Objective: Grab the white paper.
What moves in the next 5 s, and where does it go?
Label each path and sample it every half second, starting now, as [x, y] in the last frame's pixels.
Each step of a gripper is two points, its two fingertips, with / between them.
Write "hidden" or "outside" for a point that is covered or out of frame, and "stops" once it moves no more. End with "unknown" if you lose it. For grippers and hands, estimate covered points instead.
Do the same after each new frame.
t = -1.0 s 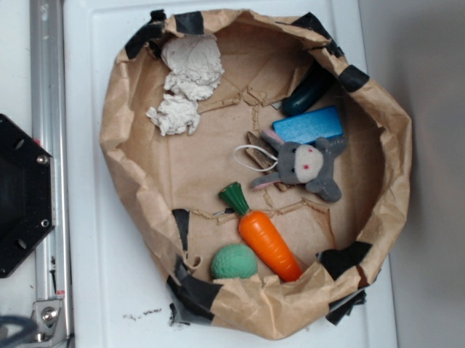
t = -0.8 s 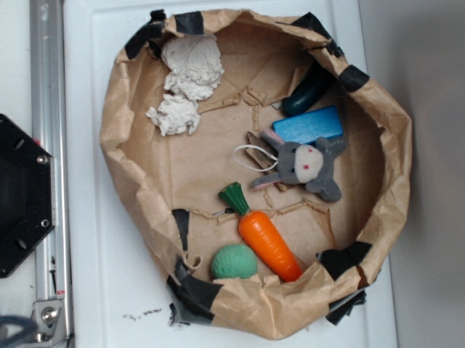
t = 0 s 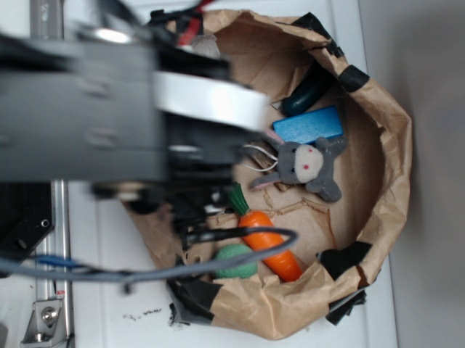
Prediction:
robot's right gripper: [176, 96]/[186, 185] [217, 93]/[220, 161] [174, 77]/[175, 144] [167, 50]/[173, 117] [191, 48]/[192, 113] [195, 53]/[198, 115] [194, 73]/[196, 109] [193, 83]/[194, 104] [199, 92]/[200, 111] [228, 118]/[229, 140] [230, 113]/[231, 141]

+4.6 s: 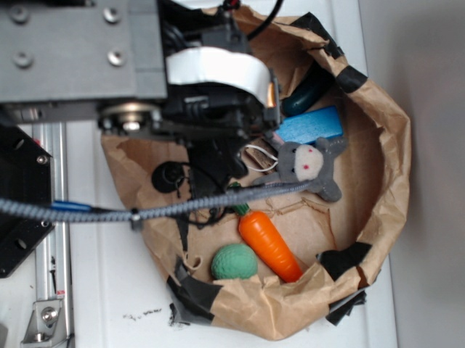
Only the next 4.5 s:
crumpled white paper: hidden hidden [186, 83] [185, 78] [183, 75] hidden hidden hidden hidden [196, 131]
orange toy carrot: [264, 236] [264, 236] [264, 236] [264, 236] [266, 236] [271, 236] [276, 236] [274, 236] [270, 235] [264, 236]
green textured ball: [234, 265] [234, 265] [234, 265] [234, 265] [236, 263] [241, 257] [246, 252] [244, 254] [240, 258] [235, 264]
robot's right gripper: [229, 116]/[230, 138] [228, 111]/[228, 145] [207, 67]/[208, 133] [192, 45]/[193, 112] [184, 22]/[187, 90] [208, 21]/[210, 84] [215, 32]/[217, 77] [214, 46]/[214, 73] [213, 52]/[213, 73] [232, 93]/[233, 115]

